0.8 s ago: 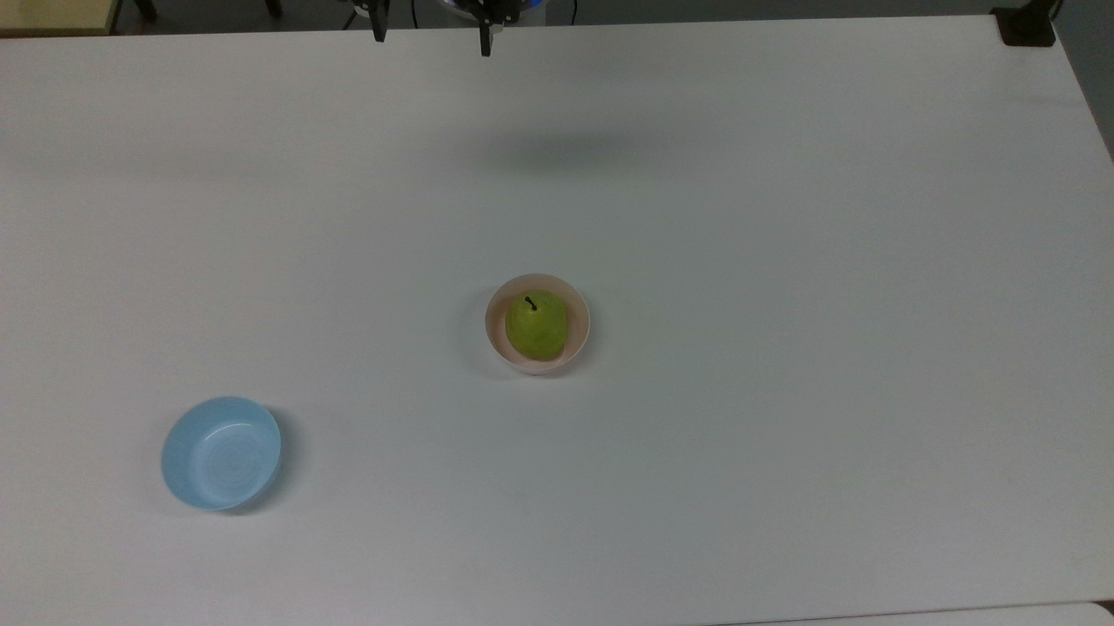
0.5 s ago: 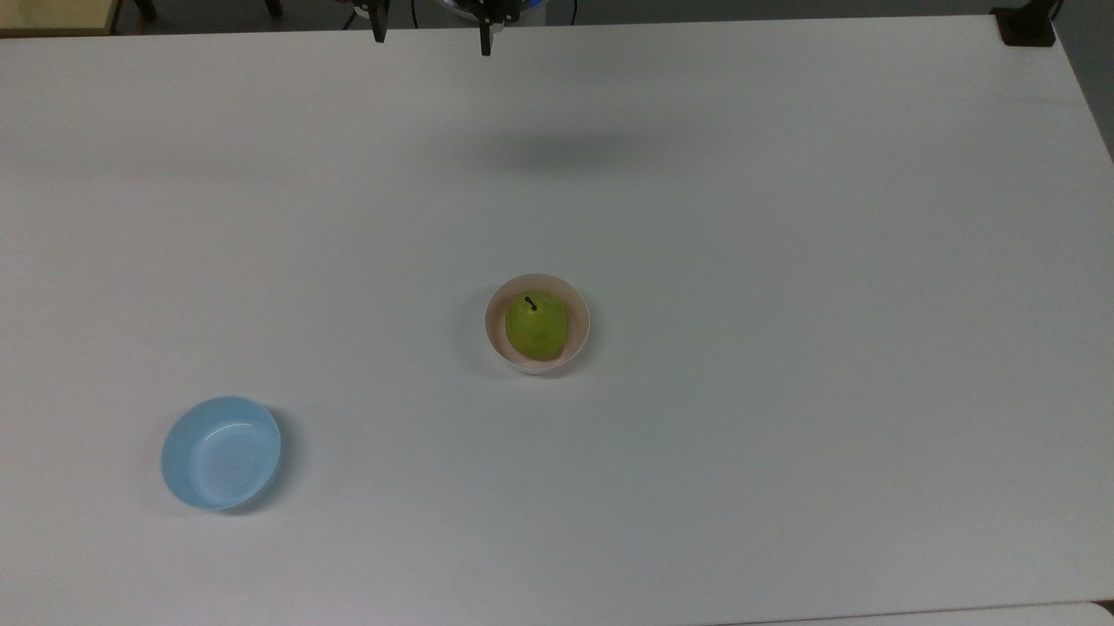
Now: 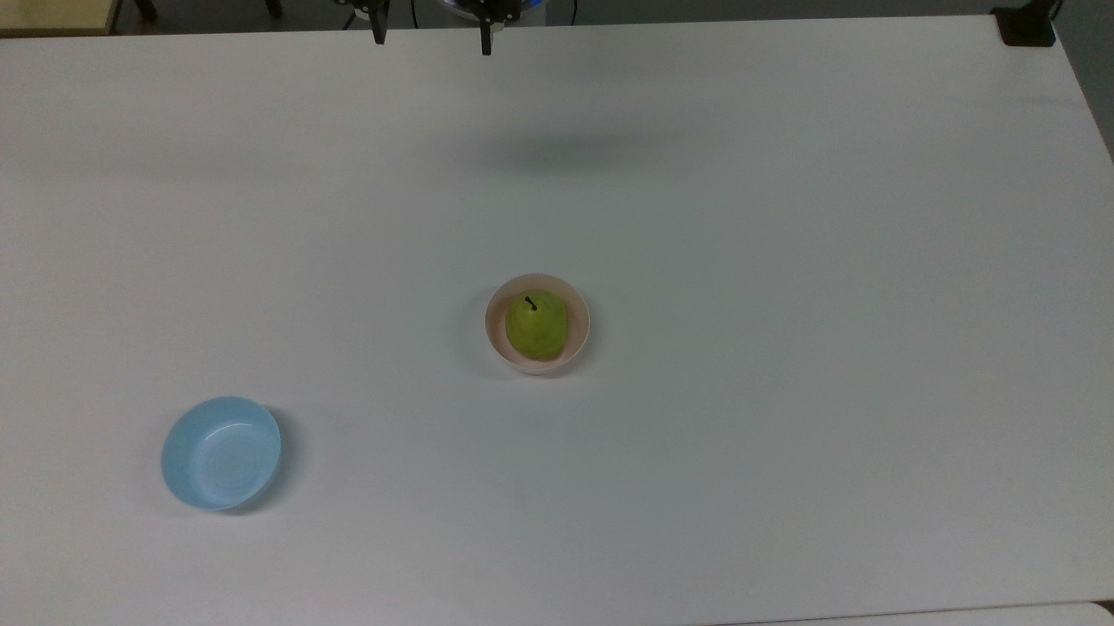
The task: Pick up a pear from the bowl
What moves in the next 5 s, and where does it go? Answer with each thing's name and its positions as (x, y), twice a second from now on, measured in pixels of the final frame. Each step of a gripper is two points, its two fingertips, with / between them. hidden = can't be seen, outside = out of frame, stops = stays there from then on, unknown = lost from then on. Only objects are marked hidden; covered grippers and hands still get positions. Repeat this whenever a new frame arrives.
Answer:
green pear: (536, 325) (536, 325) (536, 325) (536, 325) (536, 325) (536, 325) (536, 325) (539, 326) (543, 322) (524, 295) (445, 261)
black two-finger gripper: (379, 42)/(487, 54) (403, 106)/(508, 111) (441, 200)/(539, 193) (469, 267)/(559, 259) (486, 307)/(568, 297) (493, 324)/(574, 314) (497, 331)/(573, 321) (507, 333)/(571, 324) (513, 329)/(571, 322) (491, 299)/(554, 296) (409, 263)/(478, 266)

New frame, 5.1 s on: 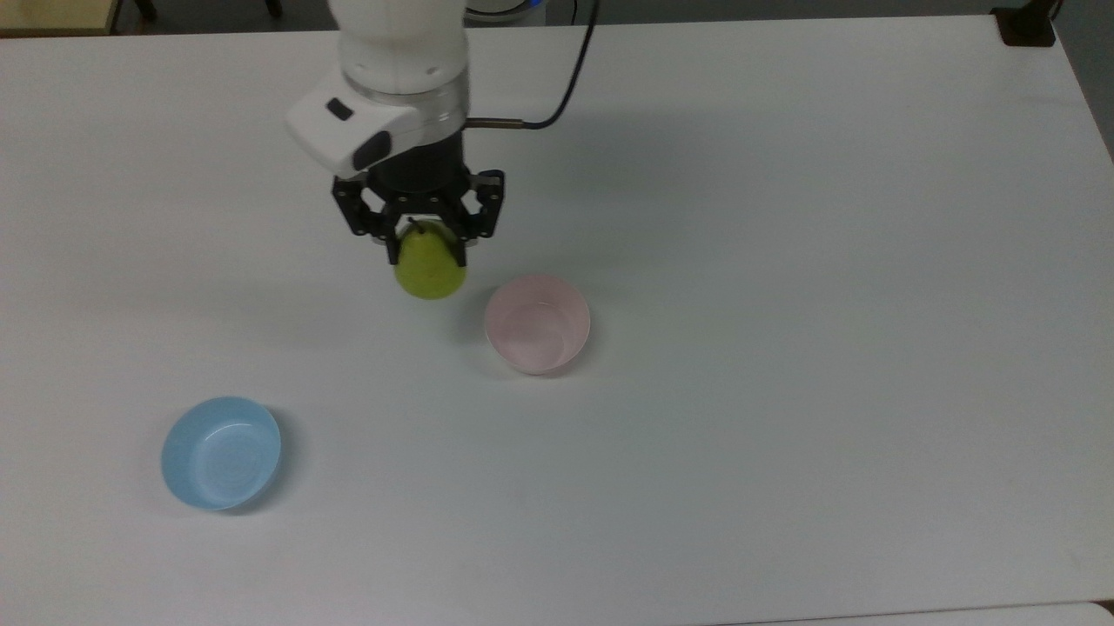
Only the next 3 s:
green pear: (430, 261) (363, 281) (355, 331) (361, 353) stops
black two-finger gripper: (393, 263)/(463, 266) (327, 286)/(393, 286) (320, 336)/(383, 336) (325, 356)/(389, 356) (306, 352)/(394, 351) (312, 241)/(416, 239) (352, 122)/(463, 119)

